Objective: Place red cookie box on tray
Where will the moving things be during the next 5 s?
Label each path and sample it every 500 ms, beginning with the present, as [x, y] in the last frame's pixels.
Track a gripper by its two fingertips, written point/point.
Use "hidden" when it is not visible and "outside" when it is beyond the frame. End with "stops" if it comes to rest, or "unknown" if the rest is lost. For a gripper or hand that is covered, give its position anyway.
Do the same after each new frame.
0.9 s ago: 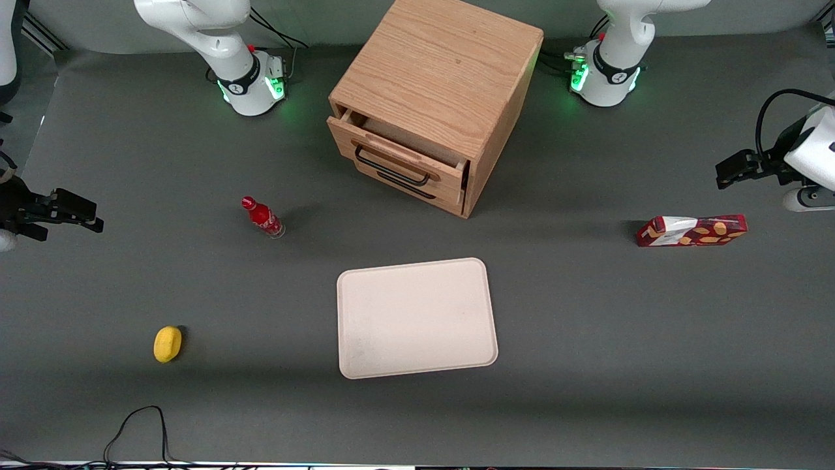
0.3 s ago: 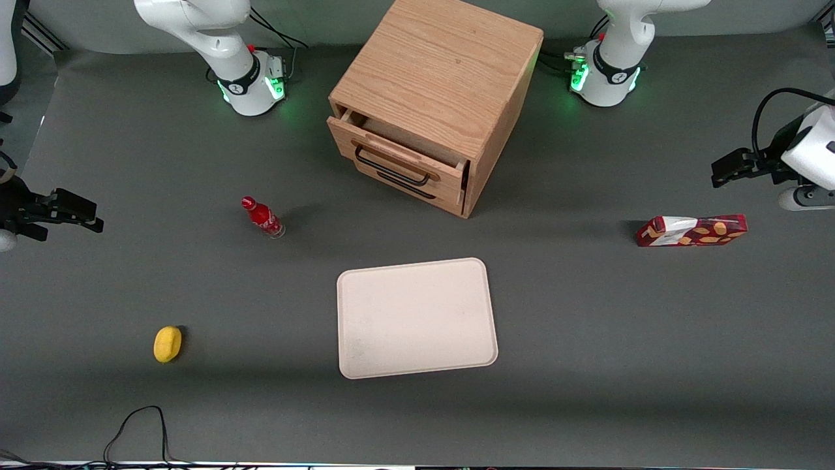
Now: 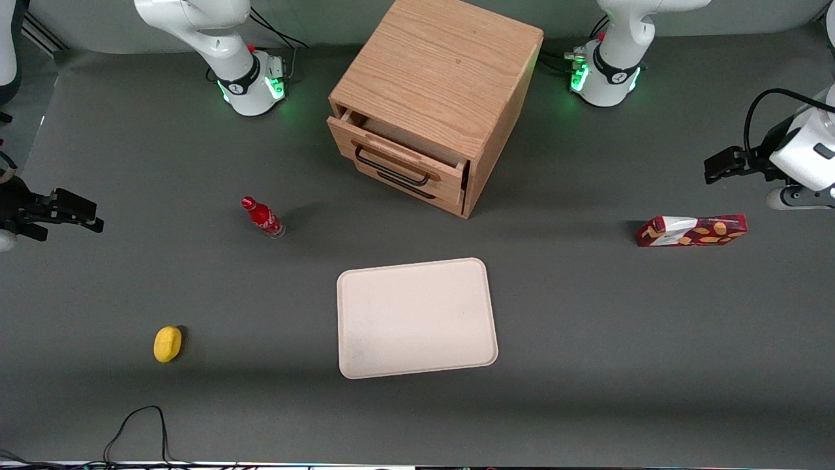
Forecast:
red cookie box: [691, 231] [691, 231] [691, 231] [691, 231] [691, 231] [691, 231] [691, 231] [691, 231] [693, 234] [718, 224] [749, 210]
gripper: [708, 179]/[764, 176] [729, 170]/[787, 172] [804, 142]/outside [792, 152]/[829, 191] [740, 174]/[769, 210] [702, 186]/[721, 220] [693, 202]/[706, 234] [687, 212]/[699, 243] [690, 227]/[695, 239] [695, 236]/[696, 237] [749, 214]/[750, 216]

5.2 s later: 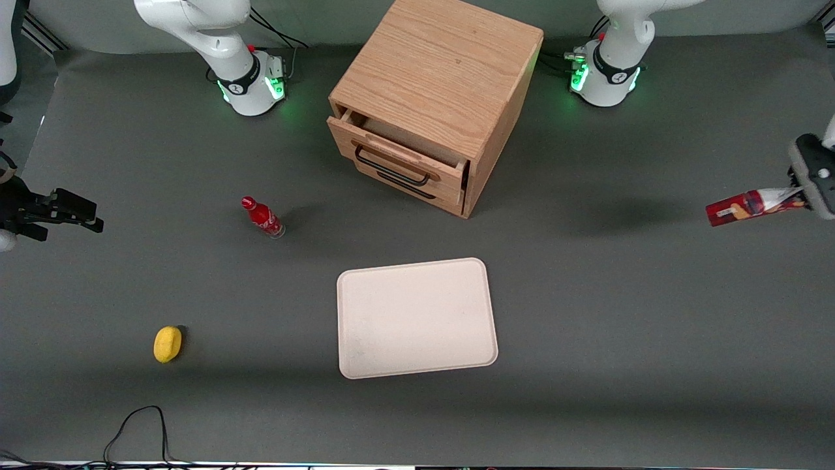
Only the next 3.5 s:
red cookie box: [763, 204] [730, 204] [632, 228] [554, 257] [518, 280] [482, 302] [474, 305] [474, 305]
gripper: [783, 194]/[784, 196] [763, 185]/[765, 187] [643, 211]/[645, 212] [511, 281]/[513, 281] [475, 301]/[476, 300] [474, 304]/[477, 304] [470, 309]/[502, 303] [564, 265]/[611, 260]

